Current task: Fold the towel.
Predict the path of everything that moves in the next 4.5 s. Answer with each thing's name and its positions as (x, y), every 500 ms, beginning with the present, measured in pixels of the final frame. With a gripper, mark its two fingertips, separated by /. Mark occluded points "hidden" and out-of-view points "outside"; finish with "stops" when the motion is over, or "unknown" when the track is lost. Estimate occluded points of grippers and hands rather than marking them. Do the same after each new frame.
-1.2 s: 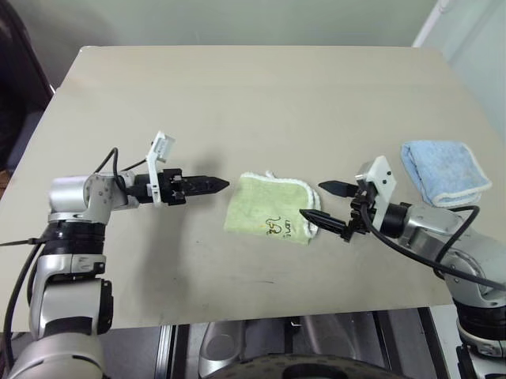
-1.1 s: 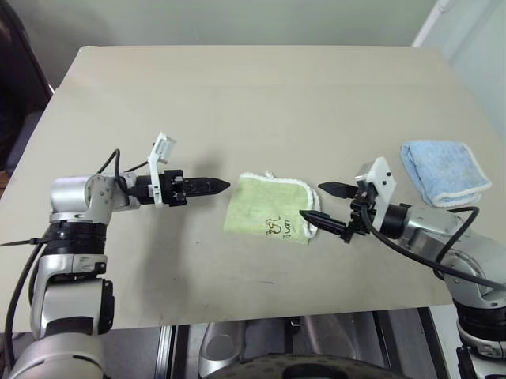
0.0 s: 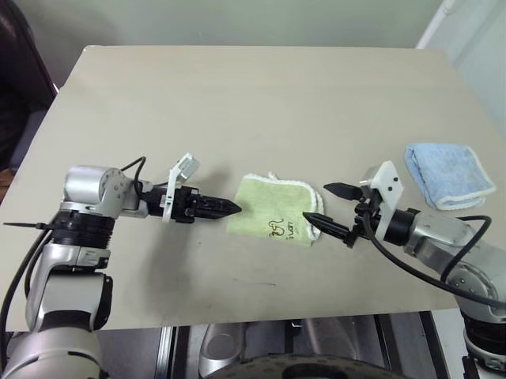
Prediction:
green towel with white trim: (275, 210) (287, 211) (298, 211) (308, 212) (267, 189) (193, 151) (118, 113) (93, 142) stops
left gripper: (242, 209)/(232, 212) (262, 208)/(252, 211) (282, 210)/(271, 211) (294, 213)/(287, 214) (257, 191)/(254, 193) (189, 152)/(188, 156) (122, 113)/(122, 119) (98, 155)/(100, 160) (106, 142)/(105, 165) (134, 175)/(155, 182)

